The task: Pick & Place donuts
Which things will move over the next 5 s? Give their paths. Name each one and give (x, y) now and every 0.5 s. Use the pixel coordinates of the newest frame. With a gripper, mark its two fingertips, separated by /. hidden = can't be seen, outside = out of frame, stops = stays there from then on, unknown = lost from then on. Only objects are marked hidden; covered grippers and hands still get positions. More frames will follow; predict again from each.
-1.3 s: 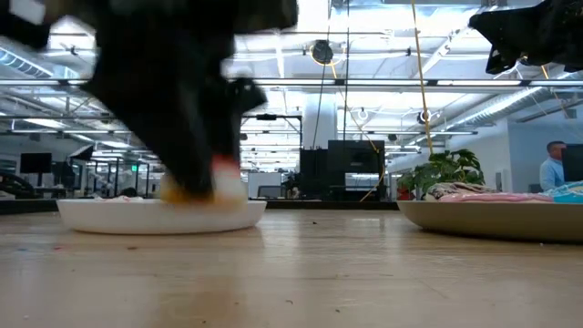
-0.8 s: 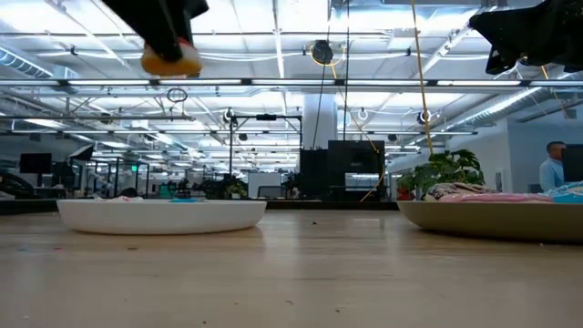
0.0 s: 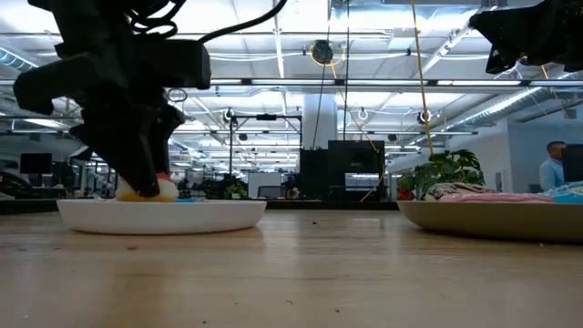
orange-frosted donut: (147, 190) (143, 195) (148, 201) stops
robot's left gripper: (169, 197)/(157, 200) (171, 199)/(147, 208) (184, 193)/(158, 203) (179, 71)/(157, 56) outside outside (119, 32)/(119, 32) (126, 72)/(126, 72) (130, 91)/(130, 91) (141, 99)/(139, 97) (142, 97)/(139, 95)
robot's right gripper: (476, 32)/(476, 32) (476, 32)/(476, 32) (476, 32)/(476, 32) (476, 33)/(476, 33) (476, 33)/(476, 33) (475, 25)/(475, 25) (478, 55)/(478, 55) (481, 63)/(481, 63) (479, 49)/(479, 49) (480, 42)/(480, 42) (480, 42)/(480, 42)

